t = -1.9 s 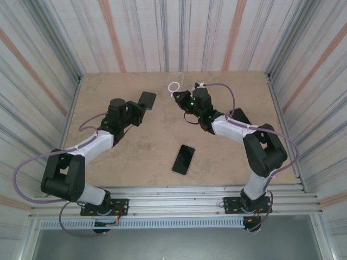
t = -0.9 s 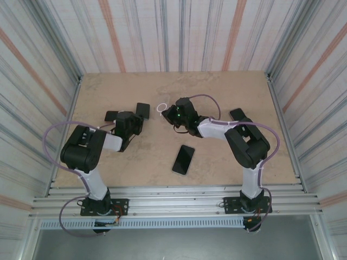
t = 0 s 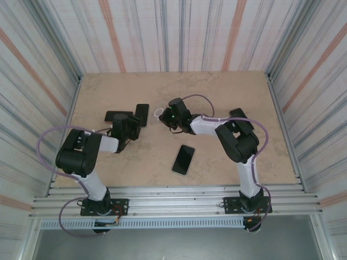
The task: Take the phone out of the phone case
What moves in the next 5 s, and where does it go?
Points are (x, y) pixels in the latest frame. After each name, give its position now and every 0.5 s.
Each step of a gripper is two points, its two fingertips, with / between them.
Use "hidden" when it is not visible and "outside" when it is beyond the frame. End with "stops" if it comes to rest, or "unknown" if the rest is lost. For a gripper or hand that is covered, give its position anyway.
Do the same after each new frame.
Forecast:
black smartphone with purple edge: (119, 116) (119, 116) (119, 116) (119, 116) (119, 116) (119, 116) (119, 116) (119, 116) (119, 116) (118, 113) (128, 109)
pink phone case: (119, 117) (119, 117) (119, 117) (119, 117) (119, 117) (119, 117) (119, 117) (119, 117) (119, 117) (118, 113) (128, 109)
robot's left gripper: (139, 128)/(141, 117) (136, 131)/(138, 118) (125, 124)/(129, 111) (122, 125)/(128, 110) (119, 124)/(125, 108) (117, 123)/(123, 108) (117, 124)/(123, 110) (117, 124)/(123, 112) (118, 124)/(123, 113) (116, 121)/(121, 108) (125, 117)/(131, 103)
robot's right gripper: (160, 117)/(161, 118) (158, 119)/(159, 119) (155, 119)/(158, 120) (155, 119)/(165, 123) (155, 112)/(171, 115) (162, 104)/(178, 106) (167, 103)/(183, 106) (169, 101)/(185, 106) (169, 100)/(183, 105) (166, 103)/(178, 110) (150, 102)/(159, 107)

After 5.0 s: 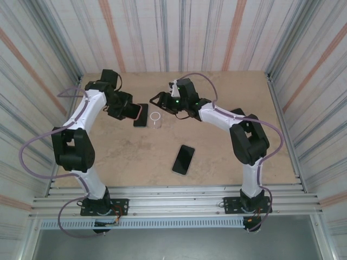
black smartphone with purple edge: (128, 109) (132, 109) (138, 108) (148, 109) (155, 112) (159, 116) (161, 118) (162, 117) (163, 113) (164, 106) (165, 83)
pink phone case: (128, 109) (132, 109) (138, 108) (148, 109) (155, 111) (159, 116) (161, 117) (162, 116) (163, 113) (164, 106) (165, 83)
robot's left gripper: (124, 117)/(131, 103) (132, 116)/(139, 102) (135, 116)/(141, 102) (130, 112)/(140, 96) (133, 85)/(145, 88) (154, 100)/(156, 113) (159, 108)/(159, 117) (159, 113)/(159, 116) (160, 115)/(160, 117) (162, 106)/(162, 107) (163, 85)/(164, 85)
robot's right gripper: (151, 102)/(160, 107) (143, 107)/(147, 109) (143, 105)/(144, 106) (153, 107)/(154, 107) (165, 104)/(166, 104) (167, 112)/(168, 111) (166, 114)/(166, 112) (166, 112)/(167, 110) (166, 113)/(167, 109) (171, 104)/(178, 92) (181, 91)/(190, 92)

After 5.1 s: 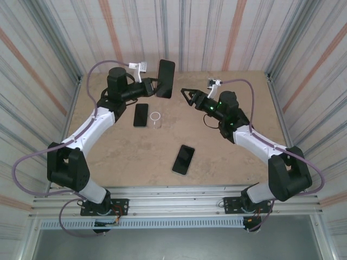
black smartphone with purple edge: (165, 79) (167, 76) (168, 73) (170, 70) (167, 72) (166, 73) (166, 71) (165, 70) stops
pink phone case: (165, 79) (167, 76) (168, 73) (170, 70) (167, 72) (166, 73) (166, 72) (165, 70) stops
robot's left gripper: (163, 82)/(165, 82) (168, 76)/(168, 75) (169, 73)/(170, 71) (163, 70)/(165, 66) (163, 70)/(164, 67) (161, 67)/(161, 66) (159, 68)/(159, 67) (157, 68)/(157, 66) stops
robot's right gripper: (182, 90)/(189, 93) (176, 87)/(177, 90) (176, 80)/(176, 80) (178, 79)/(177, 80) (176, 80)/(176, 81) (175, 81)/(175, 82) (172, 84)/(172, 87) (169, 87)/(169, 88) (170, 87)/(171, 89) (169, 83)/(170, 84) (168, 84)/(169, 85)

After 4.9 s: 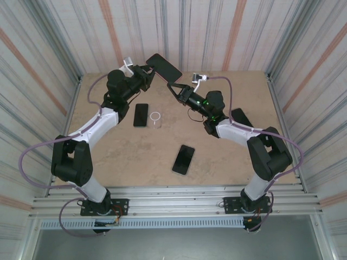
black smartphone with purple edge: (164, 68) (164, 69) (165, 68) (166, 66) (165, 67) (164, 80) (164, 87) (164, 89) stops
pink phone case: (164, 69) (164, 69) (165, 69) (166, 66) (165, 67) (164, 80) (164, 87) (164, 89) stops
robot's left gripper: (156, 66)/(156, 65) (157, 67)/(157, 65) (158, 67)/(157, 65) (160, 64)/(160, 62) (156, 61)/(156, 60) (160, 75)/(160, 76) (160, 81)/(160, 82) (160, 82)/(160, 83) stops
robot's right gripper: (168, 84)/(169, 85) (169, 85)/(170, 85) (171, 85)/(171, 85) (173, 84)/(173, 84) (179, 87)/(181, 88) (179, 95)/(181, 88) (175, 108)/(175, 104) (173, 111)/(174, 109) (173, 112)/(173, 110) (173, 112)/(173, 110) (173, 109)/(173, 107)

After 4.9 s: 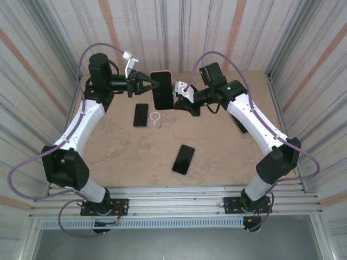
black smartphone with purple edge: (162, 90) (163, 89) (164, 88) (163, 85) (162, 79) (163, 75) (163, 73) (163, 73) (166, 76) (169, 79) (171, 76)
pink phone case: (162, 90) (163, 88) (164, 88) (163, 85) (162, 79) (163, 75) (163, 74) (163, 73) (166, 76) (169, 79) (171, 77)
robot's left gripper: (159, 84)/(159, 85) (160, 82)/(160, 83) (161, 81)/(161, 82) (161, 80)/(161, 81) (157, 72)/(157, 72) (157, 68)/(157, 67) (157, 68)/(157, 67) (157, 67)/(157, 66) (161, 70)/(161, 69) (163, 73)/(163, 71) (161, 79)/(162, 71)
robot's right gripper: (173, 109)/(173, 108) (174, 108)/(175, 105) (174, 108)/(175, 103) (175, 108)/(176, 103) (179, 97)/(181, 93) (179, 89)/(180, 87) (181, 86)/(182, 85) (179, 88)/(180, 87) (174, 88)/(175, 89) stops

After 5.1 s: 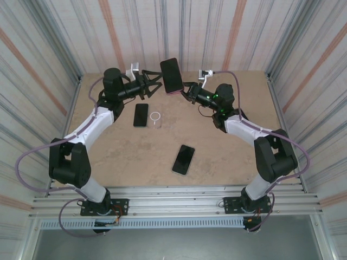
black smartphone with purple edge: (172, 75) (176, 72) (175, 72) (174, 74) (171, 80) (172, 79) (170, 84) (169, 101) (172, 109) (173, 111) (175, 113)
pink phone case: (172, 76) (176, 73) (175, 73) (175, 76) (175, 82) (184, 86) (194, 88) (196, 94) (195, 98) (194, 101) (193, 104)
robot's left gripper: (161, 84)/(162, 75) (171, 97)/(171, 87) (174, 90)/(173, 83) (174, 89)/(173, 82) (171, 89)/(170, 87) (173, 87)/(173, 85) (169, 90)/(169, 88) (169, 106)/(169, 105) (172, 115)/(172, 114) (174, 117)/(175, 114) (174, 125)/(176, 117)
robot's right gripper: (175, 84)/(175, 85) (177, 81)/(178, 81) (176, 81)/(177, 82) (174, 83)/(175, 84) (173, 89)/(173, 89) (180, 93)/(181, 94) (196, 95)/(197, 95) (196, 101)/(197, 101) (196, 104)/(197, 105) (195, 107)/(196, 108) (195, 110)/(195, 111)

